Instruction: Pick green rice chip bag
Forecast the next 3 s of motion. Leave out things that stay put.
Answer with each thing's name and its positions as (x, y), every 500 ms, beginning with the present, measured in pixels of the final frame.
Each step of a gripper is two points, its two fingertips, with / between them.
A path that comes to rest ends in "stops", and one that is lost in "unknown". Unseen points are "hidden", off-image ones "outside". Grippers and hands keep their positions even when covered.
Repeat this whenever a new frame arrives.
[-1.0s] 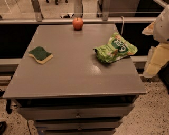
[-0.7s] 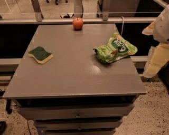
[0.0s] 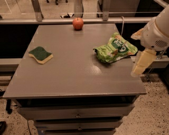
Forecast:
green rice chip bag: (115, 49) (115, 49) (115, 49) (110, 48) (105, 46) (104, 39) (103, 29)
robot gripper: (134, 75)/(132, 37) (124, 73)/(123, 38) (114, 71)/(114, 39) (106, 65)/(105, 41) (100, 60)/(101, 42) (99, 51)/(101, 35) (99, 40)/(102, 23)

